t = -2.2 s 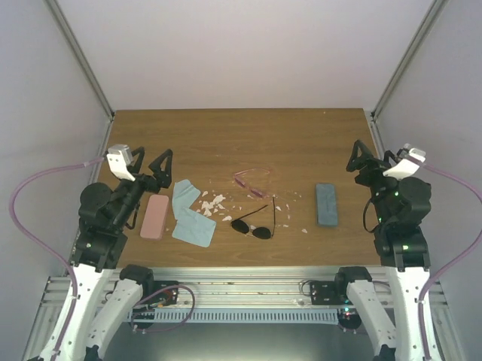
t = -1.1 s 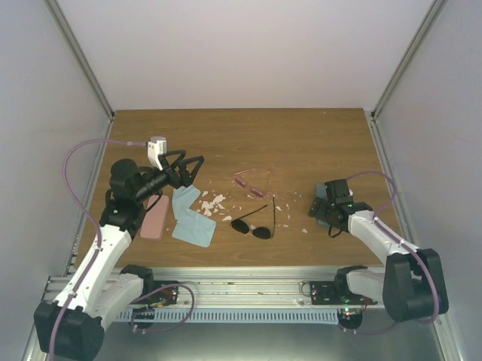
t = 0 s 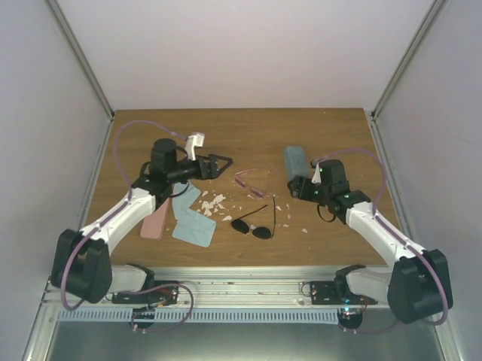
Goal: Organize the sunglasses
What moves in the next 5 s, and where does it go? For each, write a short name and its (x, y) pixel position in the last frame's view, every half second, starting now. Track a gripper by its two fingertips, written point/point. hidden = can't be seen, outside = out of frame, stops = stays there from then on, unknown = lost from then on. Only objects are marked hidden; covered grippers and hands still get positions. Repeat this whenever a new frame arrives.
grey glasses case with green lining: (297, 170) (272, 159) (251, 154) (248, 153) (249, 155) (260, 147) (262, 146) (256, 152) (256, 157) (238, 162) (217, 167)
robot's left gripper: (216, 161)/(231, 161) (248, 167)/(255, 166) (250, 163)/(252, 164) (250, 163)/(252, 165) (249, 164)/(253, 165) (237, 162)/(244, 161) (235, 161)/(246, 160) (245, 152)/(254, 150) (234, 164)/(247, 158) (221, 166)/(237, 160) (180, 180)/(194, 172)
robot's right gripper: (288, 185)/(305, 189) (254, 173)/(260, 172) (252, 174)/(253, 174) (253, 174)/(255, 172) (257, 173)/(258, 172) (272, 161)/(274, 163) (269, 164)/(273, 166) (264, 170)/(270, 169) (266, 167)/(274, 168) (259, 169)/(268, 172) (219, 169)/(228, 171)

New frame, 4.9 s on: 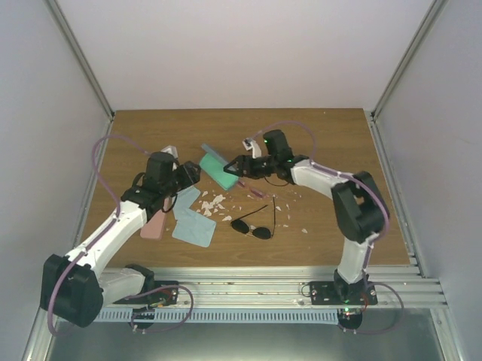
grey glasses case with green lining: (220, 167) (205, 169) (209, 168) stops
pink sunglasses: (252, 183) (248, 180) (248, 180) (248, 181) (252, 179) (254, 174) stops
black sunglasses: (254, 223) (254, 223) (254, 223) (254, 223) (254, 223) (254, 223) (254, 223) (258, 223) (269, 221) (284, 217) (287, 217)
robot's left gripper: (185, 175)/(199, 167) (179, 187)/(192, 179) (186, 181)/(199, 173) (192, 182)/(201, 176) (204, 187)/(207, 185) (218, 184)/(222, 183) (215, 185)/(222, 183) (194, 198)/(203, 195) (194, 219)/(205, 214) (197, 219)/(207, 215) (183, 211)/(193, 205)
robot's right gripper: (225, 170)/(235, 172) (212, 169)/(219, 172) (211, 167)/(224, 170) (224, 164)/(238, 163) (224, 193)/(232, 191) (247, 188)/(256, 187) (228, 196)/(240, 192) (222, 229)/(233, 224) (256, 221)/(273, 219) (238, 213)/(254, 209) (208, 223)/(218, 218)

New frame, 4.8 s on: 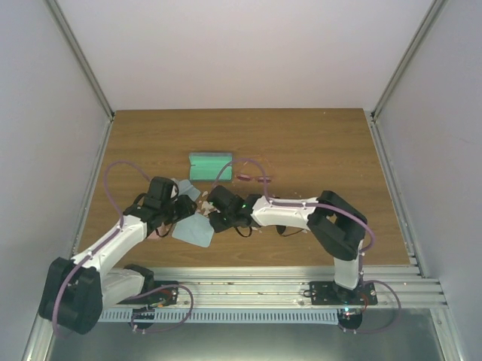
light blue cleaning cloth: (194, 228) (196, 228) (208, 230) (233, 233) (234, 233) (234, 233) (230, 234) stops
robot's left gripper: (186, 210)/(196, 205) (183, 211)/(193, 206) (191, 215)/(200, 210) (214, 226)/(220, 223) (214, 230)/(219, 229) (210, 233)/(214, 232) (207, 240)/(210, 239) (213, 240)/(216, 239) (212, 240)/(216, 239) (213, 238)/(216, 238) (211, 240)/(212, 240)
robot's right gripper: (211, 223)/(222, 218) (208, 223)/(212, 221) (228, 226)/(228, 226) (249, 231)/(259, 229) (232, 225)/(237, 224) (231, 226)/(236, 224) (226, 230)/(228, 229) (226, 230)/(227, 229) (250, 213)/(251, 213) (230, 220)/(231, 219) (215, 233)/(215, 233)

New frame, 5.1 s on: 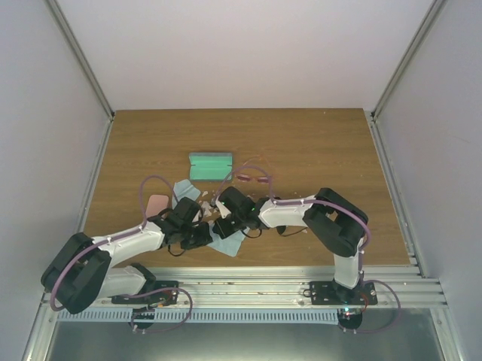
light blue cleaning cloth: (228, 236) (228, 236) (229, 236) (229, 237) (230, 237) (238, 240) stops
robot's left gripper: (211, 240)/(211, 240) (211, 240)/(211, 240) (208, 239)/(210, 238) (205, 223)/(210, 221) (209, 216)/(215, 214) (212, 215)/(223, 212) (217, 219)/(227, 217) (222, 221)/(229, 220) stops
robot's right gripper: (215, 230)/(215, 230) (222, 208)/(222, 208) (220, 207)/(223, 206) (225, 248)/(227, 247) (242, 254)/(245, 253) (257, 232)/(269, 229) (257, 226)/(269, 223) (252, 225)/(263, 223) (252, 225)/(263, 222) (253, 224)/(258, 223) (255, 221)/(255, 221)

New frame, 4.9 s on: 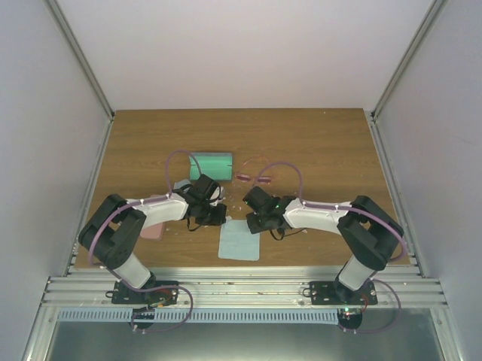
robot's left gripper: (225, 221)/(225, 221) (224, 216)/(225, 216) (224, 226)/(224, 226) (224, 233)/(225, 233) (226, 236)/(226, 236) (225, 236)/(226, 236) (226, 241)/(232, 241) (225, 244)/(231, 244) (230, 248)/(233, 248) (225, 246)/(229, 246) (223, 238)/(228, 237)
robot's right gripper: (255, 223)/(255, 223) (251, 212)/(251, 212) (254, 218)/(254, 218) (255, 224)/(255, 224) (257, 230)/(257, 230) (257, 232)/(257, 232) (253, 240)/(259, 237) (255, 240)/(262, 237) (251, 241)/(256, 239) (268, 243)/(275, 241) (255, 232)/(261, 230)

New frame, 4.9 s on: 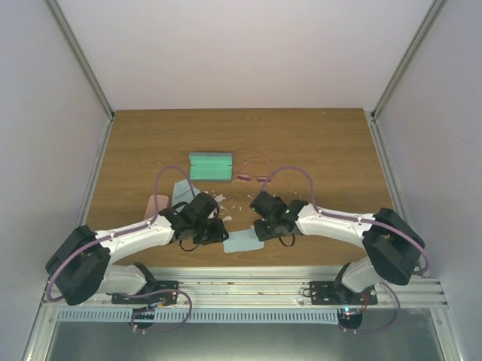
light blue cleaning cloth: (243, 241) (243, 240) (243, 240) (243, 240) (243, 240) (243, 240) (244, 239) (243, 237) (242, 235) (235, 217) (220, 183)
robot's left gripper: (221, 238)/(228, 236) (228, 236)/(229, 236) (224, 236)/(227, 235) (219, 245)/(229, 242) (223, 245)/(231, 243) (224, 244)/(229, 243) (226, 244)/(230, 243) (227, 242)/(227, 242) (226, 238)/(227, 238) (225, 218)/(225, 218) (210, 180)/(210, 180)
robot's right gripper: (258, 233)/(266, 230) (242, 234)/(244, 233) (259, 230)/(268, 227) (256, 235)/(267, 232) (258, 239)/(261, 237) (258, 238)/(258, 238) (258, 238)/(258, 238) (256, 238)/(256, 238) (256, 234)/(256, 234) (245, 213)/(245, 213) (232, 183)/(232, 182)

